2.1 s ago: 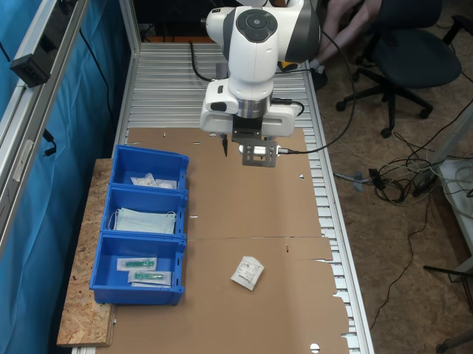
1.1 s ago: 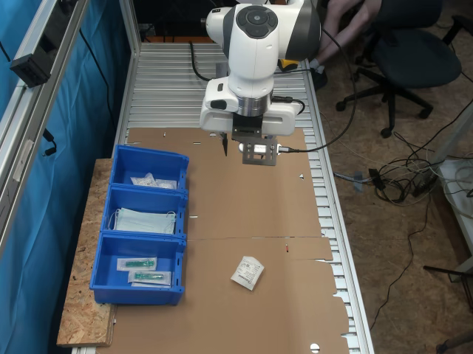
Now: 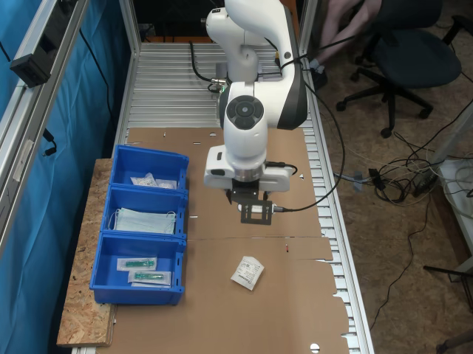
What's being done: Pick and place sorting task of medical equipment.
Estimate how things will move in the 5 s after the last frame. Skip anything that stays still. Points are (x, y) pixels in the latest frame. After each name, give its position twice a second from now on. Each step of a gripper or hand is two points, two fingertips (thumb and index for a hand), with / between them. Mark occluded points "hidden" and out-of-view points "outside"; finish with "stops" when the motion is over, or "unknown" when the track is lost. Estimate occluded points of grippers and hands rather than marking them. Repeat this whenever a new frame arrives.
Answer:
robot gripper: (231, 205)/(265, 207) (230, 224)/(263, 227) (229, 238)/(262, 242) (231, 254)/(264, 258) (236, 260)/(269, 265) (239, 264)/(271, 270) (232, 269)/(264, 276) (227, 267)/(258, 277) (229, 268)/(260, 277) (230, 270)/(261, 278) (232, 270)/(263, 278)
human hand: outside outside outside outside outside outside outside outside outside (400, 42)/(404, 46) (370, 40)/(374, 44)

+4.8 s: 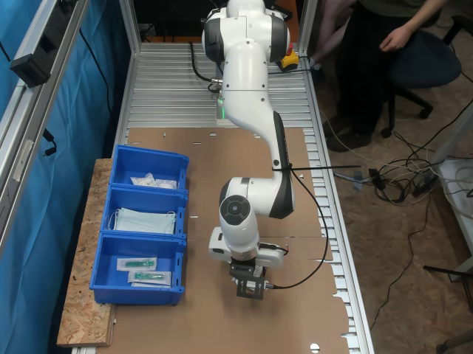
white gauze packet: (248, 273) (248, 273) (248, 273) (248, 273) (248, 273) hidden hidden hidden hidden hidden (157, 163)
robot gripper: (232, 270)/(263, 278) (232, 271)/(263, 279) (232, 272)/(263, 280) (232, 272)/(263, 280) (235, 273)/(260, 280) (245, 275)/(251, 277) (245, 275)/(251, 277) (243, 263)/(249, 265) (226, 221)/(232, 223) (197, 183)/(203, 185) (154, 162)/(158, 166)
human hand: (380, 47)/(384, 51) (351, 27)/(354, 31) (333, 15)/(336, 19) outside outside outside outside outside outside outside outside

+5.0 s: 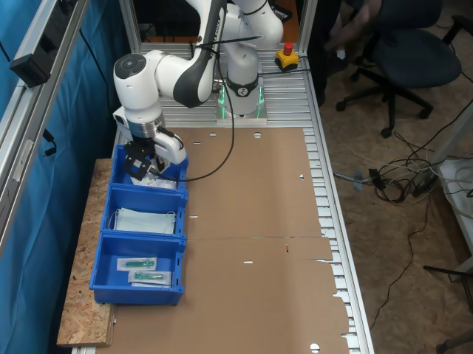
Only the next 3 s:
white gauze packet: (157, 163) (152, 159) (152, 159) (153, 159) (156, 162) (163, 170) (170, 178)
robot gripper: (154, 162)/(158, 166) (148, 158)/(152, 162) (149, 158)/(153, 163) (150, 158)/(155, 163) (151, 158)/(159, 165) (151, 158)/(170, 169) (151, 157)/(180, 173)

